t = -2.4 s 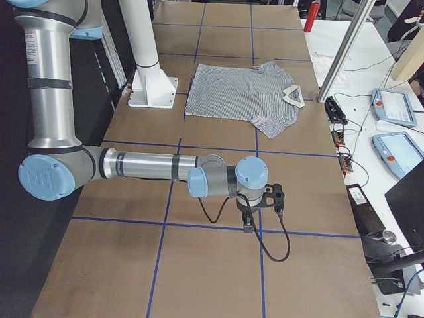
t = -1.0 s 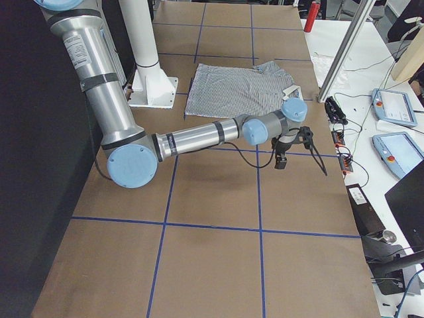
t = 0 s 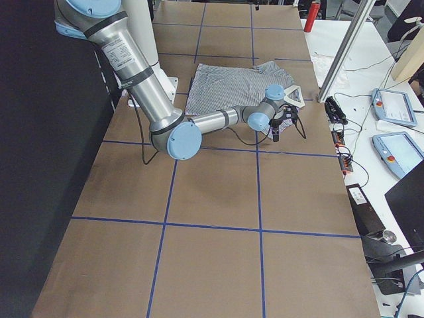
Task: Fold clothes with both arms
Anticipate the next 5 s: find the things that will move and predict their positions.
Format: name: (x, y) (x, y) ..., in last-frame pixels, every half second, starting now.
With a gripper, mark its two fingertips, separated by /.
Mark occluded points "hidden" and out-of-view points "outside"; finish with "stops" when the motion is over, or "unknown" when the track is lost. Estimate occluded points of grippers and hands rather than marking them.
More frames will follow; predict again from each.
robot's left gripper: (260, 6)/(257, 11) (260, 6)/(257, 12) (260, 7)/(257, 12) (260, 7)/(257, 13) (260, 7)/(257, 13) (261, 7)/(257, 13) (261, 7)/(258, 12) (261, 7)/(258, 12) (264, 9)/(261, 14) (268, 26)/(267, 32) (272, 45)/(274, 52)
robot's right gripper: (274, 127)/(275, 141) (272, 127)/(274, 140) (272, 130)/(273, 142) (273, 132)/(273, 138) (275, 127)/(275, 128) (274, 106)/(274, 107) (275, 94)/(275, 94) (279, 96)/(279, 96) (278, 93)/(278, 101) (270, 87)/(270, 99) (262, 86)/(262, 100)

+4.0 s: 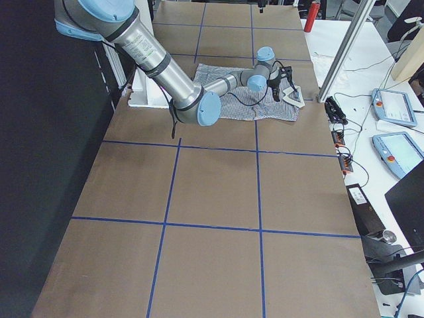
robot's left gripper: (264, 9)/(261, 15) (268, 26)/(267, 32) (272, 46)/(274, 52) (272, 54)/(273, 62) (271, 57)/(273, 65) (269, 60)/(271, 67) (270, 62)/(271, 67) (272, 64)/(272, 65) (277, 66)/(277, 67) (278, 78)/(278, 78) (276, 81)/(278, 83)
robot's right gripper: (278, 93)/(278, 101) (270, 87)/(270, 99) (262, 86)/(262, 100) (261, 87)/(261, 100) stops

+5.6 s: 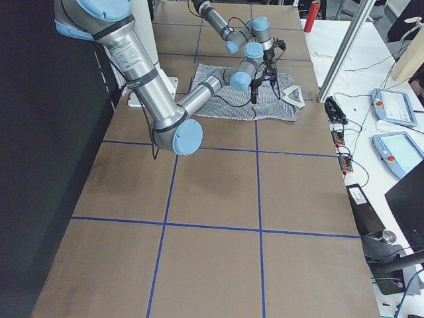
robot's left gripper: (270, 74)/(275, 79) (254, 57)/(255, 62) (249, 52)/(250, 57) (249, 53)/(250, 57) (249, 53)/(250, 58) (249, 53)/(250, 58) (249, 53)/(250, 58) (249, 53)/(250, 58) (249, 53)/(250, 58) (245, 52)/(246, 56) (224, 48)/(227, 53)
robot's right gripper: (256, 90)/(254, 103) (231, 94)/(227, 107) (204, 100)/(198, 112) (193, 105)/(187, 116) (191, 105)/(186, 115) (191, 107)/(186, 116) (190, 108)/(186, 116) (190, 109)/(186, 116) (188, 112)/(188, 112) (188, 109)/(188, 109) (188, 105)/(188, 106)

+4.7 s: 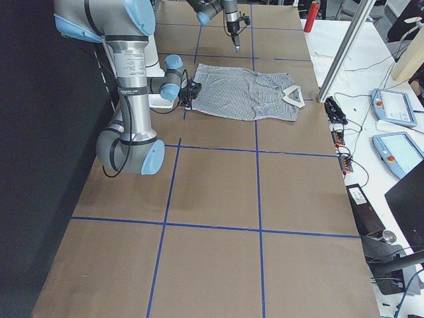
striped polo shirt: (242, 93) (242, 93) (242, 93) (242, 93) (242, 93) (242, 93) (242, 93) (242, 93) (242, 92) (237, 91) (231, 90)
robot's left gripper: (236, 49)/(238, 53) (216, 52)/(220, 57) (206, 59)/(211, 65) (204, 61)/(208, 67) (199, 62)/(204, 69) (199, 62)/(203, 69) (199, 64)/(202, 69) (200, 67)/(201, 68) (200, 65)/(200, 65) (196, 59)/(196, 59) (184, 57)/(184, 57)
robot's right gripper: (188, 107)/(188, 107) (189, 105)/(189, 105) (190, 103)/(190, 103) (190, 102)/(190, 102) (190, 102)/(190, 102) (190, 102)/(190, 102) (191, 102)/(191, 102) (191, 102)/(191, 102) (191, 102)/(191, 102) (191, 101)/(191, 101) (183, 96)/(183, 97)

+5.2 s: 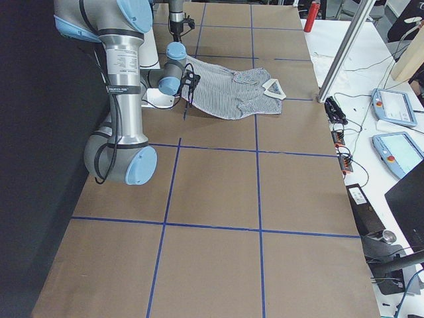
striped polo shirt: (229, 90) (227, 91) (230, 91) (236, 91) (241, 91) (243, 90) stops
robot's left gripper: (178, 54)/(178, 55) (174, 51)/(174, 51) (196, 48)/(196, 48) (225, 52)/(225, 52) (242, 57)/(242, 57) (250, 61)/(250, 61) (252, 60)/(252, 60) (253, 60)/(253, 60) (253, 55)/(257, 58) (253, 51)/(258, 56) (253, 50)/(257, 54)
robot's right gripper: (179, 95)/(179, 95) (181, 93)/(181, 94) (215, 88)/(215, 88) (247, 95)/(247, 95) (266, 100)/(266, 100) (273, 104)/(273, 104) (276, 104)/(276, 105) (276, 104)/(276, 104) (275, 100)/(274, 109) (256, 98)/(255, 112) (236, 103)/(235, 116)

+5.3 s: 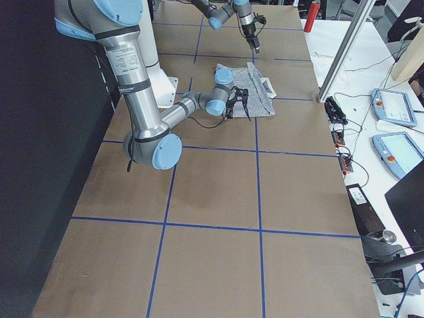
striped polo shirt: (245, 91) (245, 91) (244, 92) (237, 97) (221, 107) (216, 110) (211, 114) stops
robot's left gripper: (252, 50)/(257, 54) (252, 50)/(257, 53) (252, 49)/(257, 53) (252, 49)/(257, 53) (253, 49)/(257, 53) (248, 50)/(253, 53) (216, 65)/(223, 68) (191, 76)/(199, 81) (190, 78)/(198, 83) (192, 79)/(200, 83) (194, 80)/(201, 85)
robot's right gripper: (232, 107)/(231, 118) (230, 111)/(229, 119) (228, 116)/(228, 116) (217, 119)/(217, 119) (190, 126)/(190, 126) (176, 125)/(176, 129) (194, 106)/(192, 120) (209, 102)/(207, 117) stops

